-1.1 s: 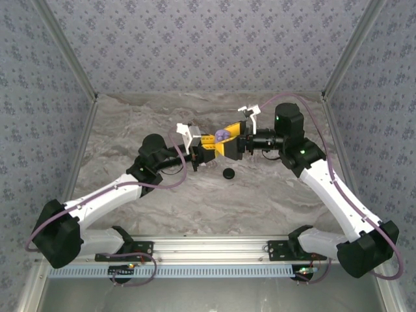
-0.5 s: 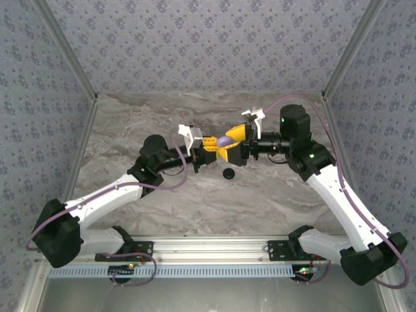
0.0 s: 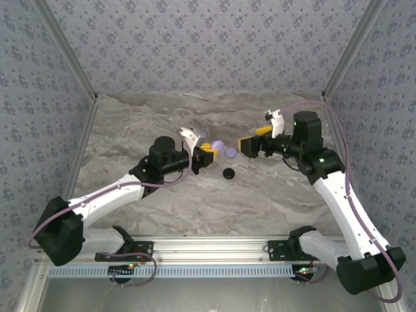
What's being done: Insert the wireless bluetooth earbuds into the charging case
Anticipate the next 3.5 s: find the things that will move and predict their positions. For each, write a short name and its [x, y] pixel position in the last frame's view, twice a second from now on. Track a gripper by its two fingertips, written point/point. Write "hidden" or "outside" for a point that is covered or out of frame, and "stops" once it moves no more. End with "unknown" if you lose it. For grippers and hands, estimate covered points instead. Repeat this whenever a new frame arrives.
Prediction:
purple earbud charging case: [217, 147] [208, 168] [207, 172] stops
robot's left gripper: [215, 149]/[217, 151] [207, 174]/[209, 174] [207, 175]/[210, 175] [200, 173]/[210, 173] [181, 149]/[201, 153] [135, 140]/[159, 140] [126, 146]/[150, 147] [122, 152]/[145, 153]
robot's right gripper: [239, 141]/[256, 132] [248, 142]/[266, 137] [247, 145]/[265, 140] [250, 145]/[269, 141] [270, 147]/[294, 147] [291, 161]/[314, 168] [282, 155]/[304, 158] [279, 146]/[301, 148]

